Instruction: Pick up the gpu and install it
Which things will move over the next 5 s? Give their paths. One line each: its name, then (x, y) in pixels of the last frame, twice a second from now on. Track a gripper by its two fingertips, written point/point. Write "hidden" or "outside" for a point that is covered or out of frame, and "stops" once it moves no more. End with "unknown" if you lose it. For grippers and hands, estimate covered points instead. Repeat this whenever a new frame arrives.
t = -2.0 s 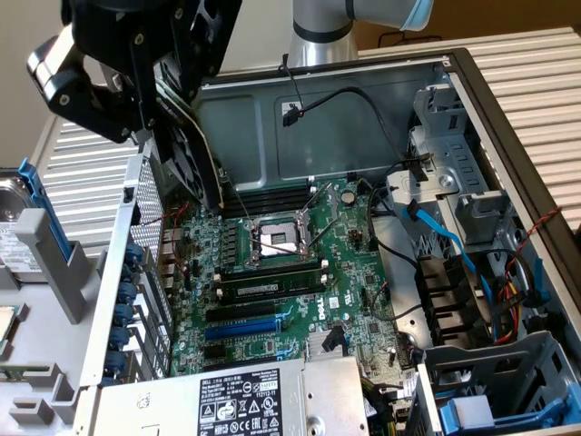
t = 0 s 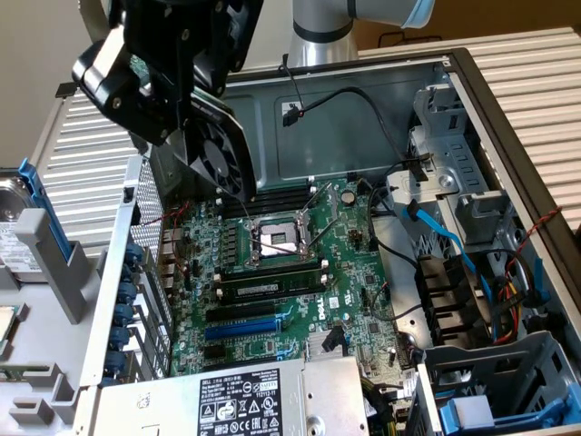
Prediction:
graphics card with black fan: (174, 124) (173, 127) (171, 129) (170, 130) (164, 134) (162, 138) (160, 141) (159, 144) (158, 147) (157, 150) (156, 152)
black two-finger gripper: (180, 144)/(194, 130) (182, 146)/(196, 132) (184, 149)/(197, 134) (185, 151)/(198, 135) (182, 154)/(194, 138) (182, 158)/(193, 141) (182, 161)/(192, 144) (181, 164)/(189, 146) (181, 166)/(187, 148) stops

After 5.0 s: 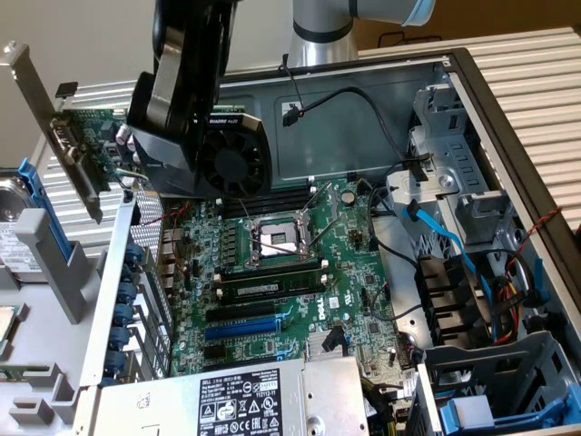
graphics card with black fan: (156, 152) (154, 156) (152, 162) (165, 163) (189, 160) (212, 158) (236, 155) (255, 154) (257, 165) (259, 178) (262, 188)
black two-finger gripper: (180, 170)/(184, 152) (180, 173)/(183, 155) (180, 176)/(183, 158) (197, 177)/(199, 159) (226, 176)/(228, 158) (255, 176)/(256, 158) (284, 176)/(284, 157) (307, 176)/(307, 158) (308, 186)/(308, 168) (310, 199)/(310, 182) (312, 209)/(312, 191)

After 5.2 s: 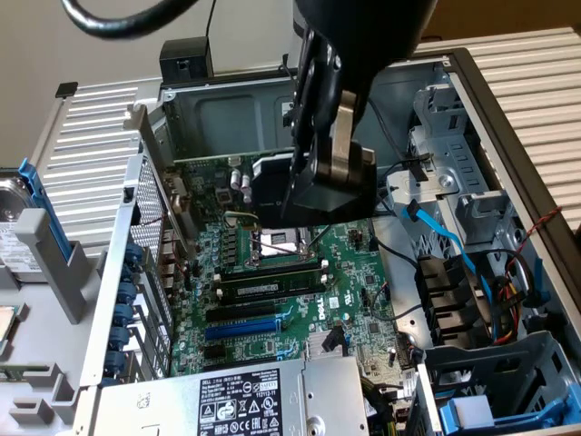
graphics card with black fan: (263, 192) (265, 196) (266, 204) (267, 212) (267, 218) (263, 219) (257, 218) (251, 217) (248, 219) (247, 224) (249, 229)
black two-finger gripper: (313, 213)/(313, 195) (313, 216)/(313, 200) (313, 224)/(313, 208) (312, 233)/(312, 217) (311, 239)/(311, 224) (306, 242)/(306, 227) (298, 243)/(299, 227) (291, 243)/(292, 228) (287, 247)/(290, 231) (287, 251)/(290, 236) (287, 255)/(290, 240)

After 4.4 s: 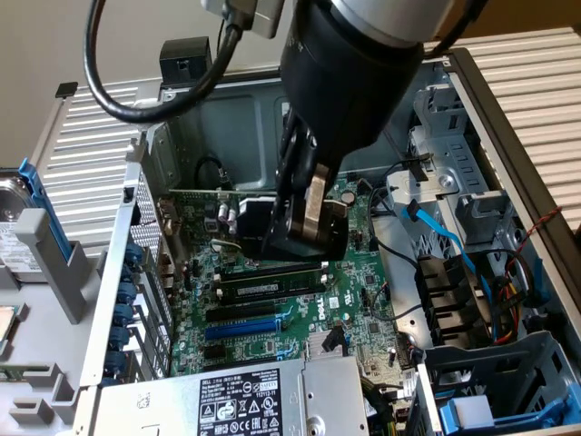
graphics card with black fan: (247, 223) (249, 228) (249, 232) (247, 234) (246, 236) (246, 239) (242, 243) (238, 248) (233, 252) (229, 256) (227, 260)
black two-finger gripper: (287, 251)/(290, 235) (287, 255)/(290, 239) (286, 258)/(289, 243) (285, 259)/(288, 244) (284, 261)/(286, 246) (283, 263)/(285, 248) (278, 267)/(281, 253) (273, 271)/(276, 257) (268, 276)/(271, 262) (263, 280)/(265, 266) (261, 283)/(264, 269)

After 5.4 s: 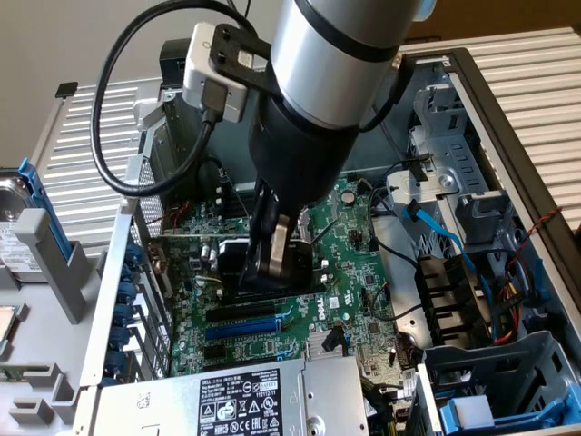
graphics card with black fan: (228, 262) (230, 269) (231, 275) (232, 281) (233, 277) (231, 281) (229, 287) (225, 293) (224, 296) stops
black two-finger gripper: (262, 284)/(264, 271) (264, 291)/(266, 277) (266, 296)/(268, 283) (267, 302)/(269, 288) (266, 297)/(268, 283) (263, 302)/(265, 288) (260, 307)/(262, 294) (256, 312)/(258, 300) (255, 314)/(257, 302) stops

